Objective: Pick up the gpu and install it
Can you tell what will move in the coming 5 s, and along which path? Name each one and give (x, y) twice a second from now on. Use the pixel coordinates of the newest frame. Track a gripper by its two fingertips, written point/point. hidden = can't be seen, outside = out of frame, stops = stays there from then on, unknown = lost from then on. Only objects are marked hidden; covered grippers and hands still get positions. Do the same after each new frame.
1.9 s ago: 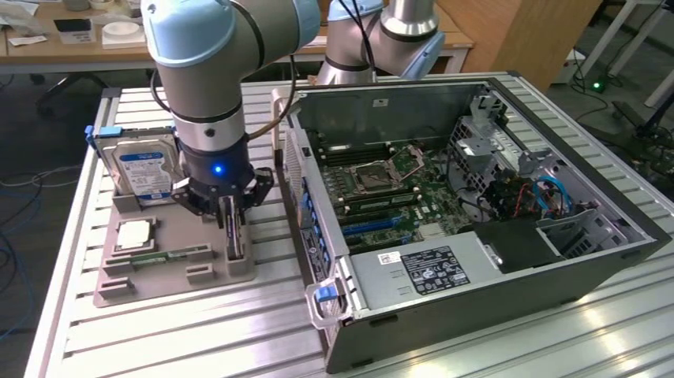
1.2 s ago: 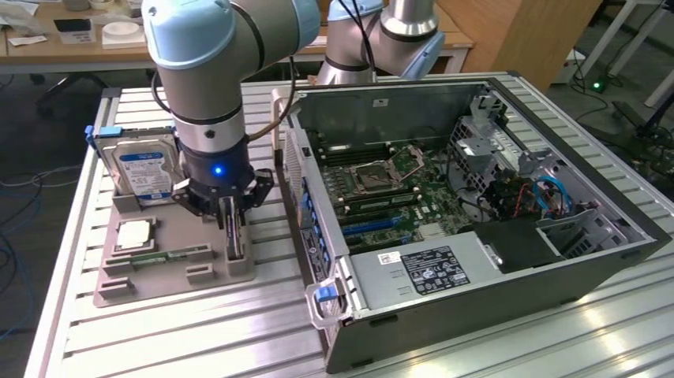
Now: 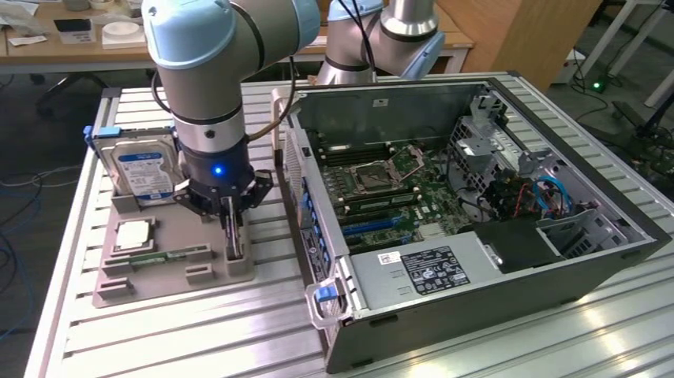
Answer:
graphics card: (232, 218) (232, 218) (232, 218) (232, 218) (231, 215) (230, 210) (229, 201) (227, 192) (225, 182) (223, 171) (222, 160)
gripper: (239, 223)/(226, 225) (238, 223)/(226, 225) (238, 223)/(226, 225) (238, 223)/(226, 225) (238, 222)/(226, 224) (237, 215)/(224, 217) (236, 207)/(223, 209) (235, 199)/(221, 201) (233, 189)/(219, 191) (231, 178)/(217, 180) (230, 168)/(215, 169)

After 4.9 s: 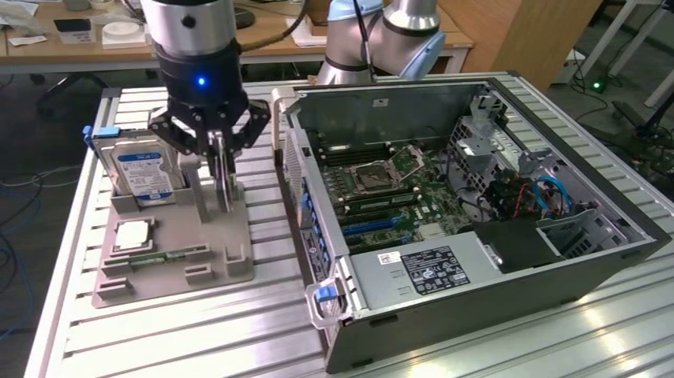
graphics card: (222, 163) (221, 151) (219, 140) (217, 129) (215, 119) (219, 118) (222, 118) (226, 117) (230, 117) (236, 116) (243, 116)
gripper: (230, 170)/(215, 171) (228, 159)/(213, 161) (227, 149)/(211, 151) (225, 139)/(209, 141) (224, 131)/(208, 132) (224, 131)/(208, 132) (226, 131)/(210, 132) (232, 130)/(216, 132) (238, 130)/(222, 131) (244, 129)/(228, 130) (250, 128)/(234, 130)

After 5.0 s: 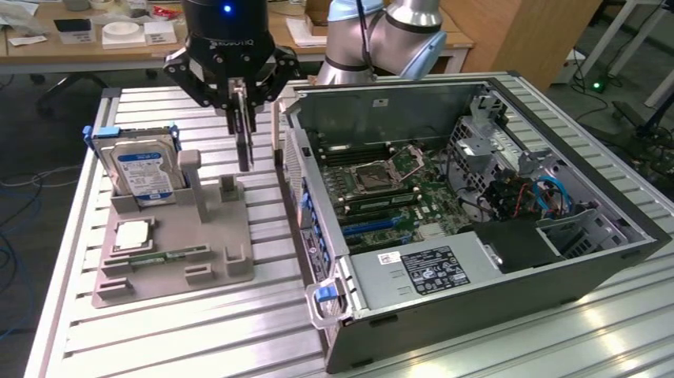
graphics card: (243, 116) (249, 115) (256, 114) (265, 114) (273, 113) (282, 113) (291, 112) (296, 112) (302, 112) (307, 111) (314, 111)
gripper: (250, 128)/(234, 130) (255, 128)/(239, 129) (261, 127)/(246, 129) (269, 127)/(254, 128) (277, 126)/(262, 127) (285, 125)/(270, 126) (293, 124)/(278, 126) (299, 125)/(284, 126) (302, 125)/(288, 126) (308, 124)/(293, 126) (315, 124)/(301, 125)

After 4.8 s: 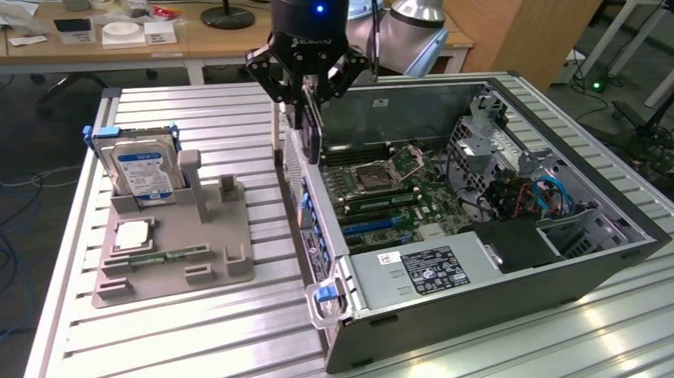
graphics card: (311, 111) (320, 110) (329, 110) (341, 109) (356, 108) (370, 107) (382, 106) (391, 106) (401, 105) (410, 105) (417, 104)
gripper: (312, 124)/(298, 125) (320, 123)/(306, 124) (329, 122)/(315, 124) (338, 122)/(325, 123) (366, 119)/(353, 120) (372, 118)/(359, 120) (380, 118)/(367, 119) (388, 117)/(376, 118) (397, 116)/(385, 117) (406, 115)/(394, 116) (415, 114)/(403, 116)

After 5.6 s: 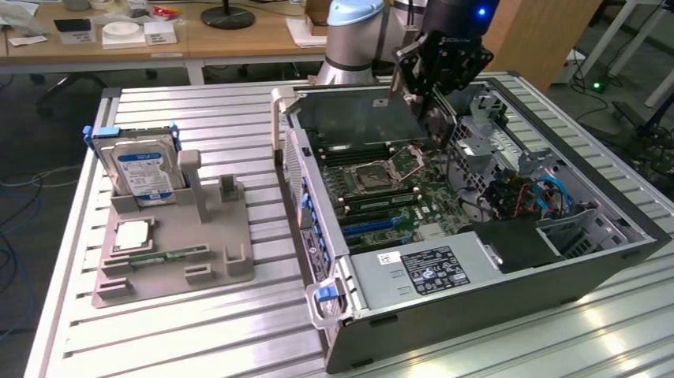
graphics card: (433, 103) (440, 102) stops
gripper: (429, 113)/(417, 114) (438, 112)/(426, 113) (446, 112)/(435, 113) stops

